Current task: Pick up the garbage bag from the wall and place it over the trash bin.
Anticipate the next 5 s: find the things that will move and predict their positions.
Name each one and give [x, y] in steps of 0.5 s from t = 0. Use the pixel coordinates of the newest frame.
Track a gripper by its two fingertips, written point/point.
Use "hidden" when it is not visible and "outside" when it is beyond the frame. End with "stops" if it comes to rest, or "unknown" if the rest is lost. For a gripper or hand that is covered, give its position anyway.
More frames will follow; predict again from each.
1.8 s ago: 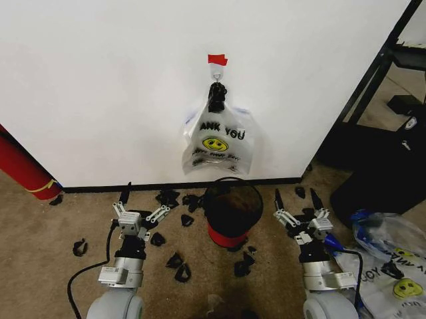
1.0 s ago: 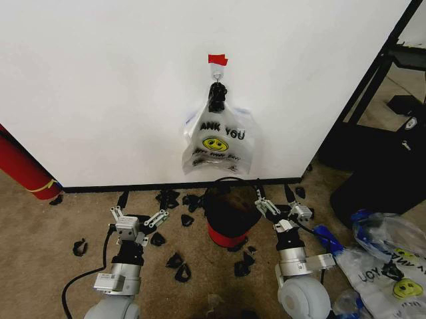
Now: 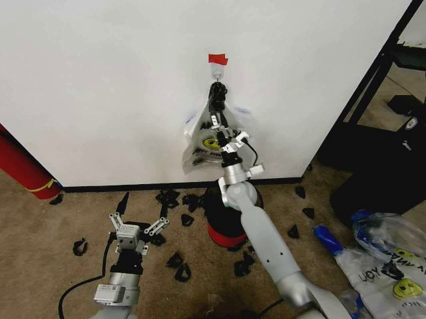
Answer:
translucent smiley bag with blue handles: [219, 141] [219, 141] [219, 141] [219, 141] [223, 142] [226, 143] [234, 152] [241, 162] [235, 156] [229, 151] [229, 151]
robot's left gripper: [129, 193]/[164, 197] [133, 194]/[167, 197] [133, 195]/[166, 199] [135, 195]/[168, 199] [137, 196]/[170, 200] [139, 194]/[172, 199] [138, 194]/[172, 198] [136, 193]/[170, 198] [145, 189]/[178, 196] [178, 164]/[207, 178] [206, 148]/[226, 170]
robot's right gripper: [218, 111]/[211, 107] [218, 112]/[209, 108] [221, 106]/[215, 102] [218, 102]/[216, 101] [213, 110]/[213, 110] [225, 162]/[225, 162] [239, 202]/[239, 202] [252, 228]/[252, 228] [260, 216]/[260, 216] [240, 195]/[240, 195] [238, 199]/[238, 199]

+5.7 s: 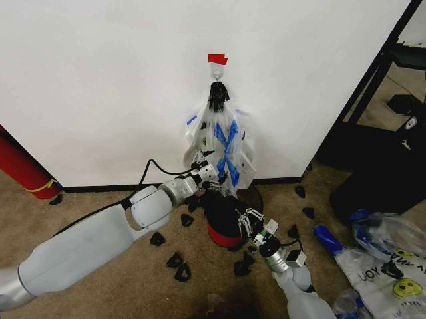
translucent smiley bag with blue handles: [228, 152] [228, 152] [224, 152] [226, 152] [230, 152] [218, 151] [215, 151] [212, 151] [210, 151] [220, 150] [238, 152]
robot's left gripper: [213, 152]/[226, 174] [211, 152]/[218, 162] [208, 153]/[208, 153] [214, 149]/[214, 149] [217, 149]/[217, 149] [219, 150]/[219, 150] [226, 152]/[226, 152] [229, 152]/[229, 152] [227, 153]/[227, 153] [225, 153]/[225, 153] [201, 156]/[201, 156]
robot's right gripper: [232, 200]/[232, 200] [233, 201]/[233, 201] [237, 203]/[237, 204] [249, 204]/[249, 204] [254, 207]/[249, 212] [279, 192]/[261, 212] [264, 160]/[242, 179] [243, 161]/[230, 182] [226, 161]/[219, 175] [234, 167]/[234, 167] [285, 165]/[285, 165]

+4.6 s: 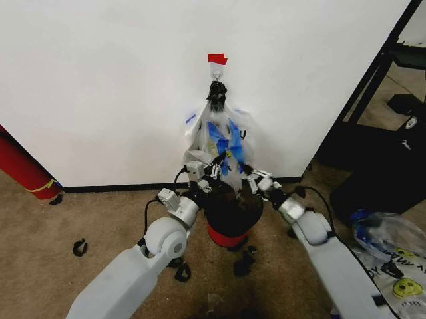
translucent smiley bag with blue handles: [223, 150] [238, 157] [238, 176] [243, 184] [242, 183] [233, 192] [232, 196] [233, 194] [240, 194] [241, 205] [237, 206]
robot's left gripper: [223, 153]/[223, 153] [194, 165]/[194, 165] [188, 188]/[188, 188] [190, 176]/[190, 176] [190, 177]/[190, 177] [195, 186]/[195, 186] [200, 194]/[200, 194] [195, 190]/[195, 190] [200, 201]/[200, 201] [207, 215]/[207, 215] [204, 222]/[204, 222]
robot's right gripper: [243, 163]/[243, 163] [291, 175]/[291, 175] [292, 207]/[292, 207] [300, 196]/[300, 196] [292, 185]/[292, 185] [273, 196]/[273, 196] [259, 206]/[258, 206] [260, 194]/[259, 194] [285, 198]/[285, 198] [281, 208]/[281, 208] [277, 218]/[277, 219]

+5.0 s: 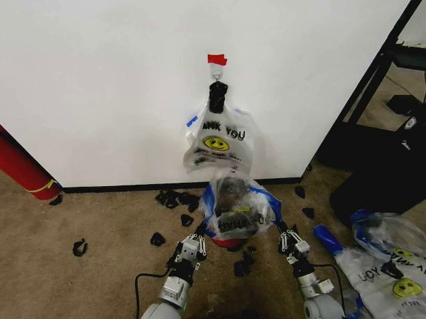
black and red trash bin: [232, 212] [232, 212] [232, 212] [232, 212] [232, 212] [232, 212] [232, 212] [232, 212] [229, 208] [226, 203] [227, 200]
robot's left gripper: [204, 222]/[204, 222] [201, 226]/[201, 226] [196, 223]/[196, 224] [193, 225]/[194, 226] [179, 224]/[191, 235] [176, 181]/[200, 200] [217, 150]/[233, 167] [227, 157]/[240, 173] [219, 170]/[227, 183] [224, 182]/[227, 186] [211, 178]/[211, 178]
robot's right gripper: [277, 218]/[277, 219] [270, 221]/[270, 221] [270, 217]/[270, 217] [275, 217]/[272, 218] [294, 221]/[280, 232] [317, 177]/[289, 192] [402, 156]/[352, 152] outside/[379, 153] [425, 172]/[371, 161] [418, 174]/[365, 164] [404, 176]/[355, 168]

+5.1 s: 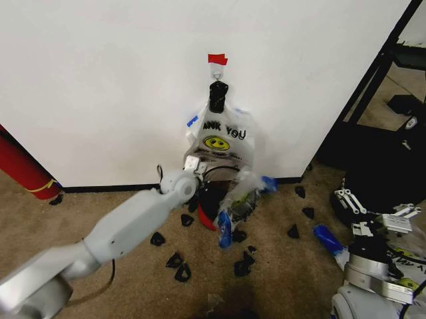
translucent smiley bag with blue handles: [242, 203] [237, 218] [235, 222] [238, 223] [239, 223] [240, 223] [240, 223] [238, 222] stops
black and red trash bin: [228, 199] [222, 220] [220, 227] [223, 225] stops
robot's left gripper: [206, 182]/[206, 182] [193, 211]/[193, 211] [194, 222]/[194, 222] [191, 217]/[199, 214] [202, 179]/[227, 187] [224, 192]/[248, 205] [224, 190]/[240, 197] [221, 198]/[224, 198] [208, 203]/[208, 203] [217, 206]/[217, 206] [217, 205]/[217, 205]
robot's right gripper: [401, 176]/[353, 168] [387, 181]/[340, 175] [375, 181]/[330, 176] [379, 185]/[333, 180] [359, 190]/[319, 187] [319, 196]/[286, 202] [316, 202]/[284, 208] [311, 205]/[281, 212] [277, 213]/[256, 216] [256, 204]/[244, 205] [251, 212]/[243, 213]

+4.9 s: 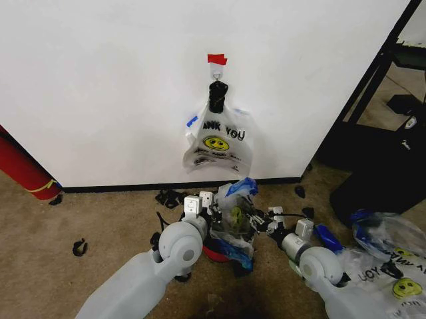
translucent smiley bag with blue handles: [235, 221] [235, 222] [234, 223] [235, 222] [237, 220] [241, 224] [235, 230] [237, 231] [239, 230] [237, 236] [236, 243]
black and red trash bin: [224, 225] [224, 225] [230, 227] [237, 226] [243, 224] [245, 228] [240, 235] [240, 234] [242, 231] [240, 237] [240, 245]
robot's left gripper: [217, 205]/[217, 205] [215, 205]/[216, 205] [209, 203]/[209, 203] [185, 208]/[185, 208] [187, 214]/[192, 215] [198, 198]/[215, 211] [199, 178]/[223, 192] [192, 176]/[216, 190] [196, 189]/[220, 204] [186, 182]/[208, 195] [185, 190]/[206, 204]
robot's right gripper: [252, 210]/[244, 211] [248, 213]/[244, 213] [252, 214]/[252, 214] [262, 214]/[261, 214] [266, 206]/[266, 206] [268, 204]/[268, 204] [260, 207]/[259, 207] [265, 202]/[264, 202] [262, 203]/[262, 203] [255, 212]/[255, 212] [258, 213]/[257, 213]

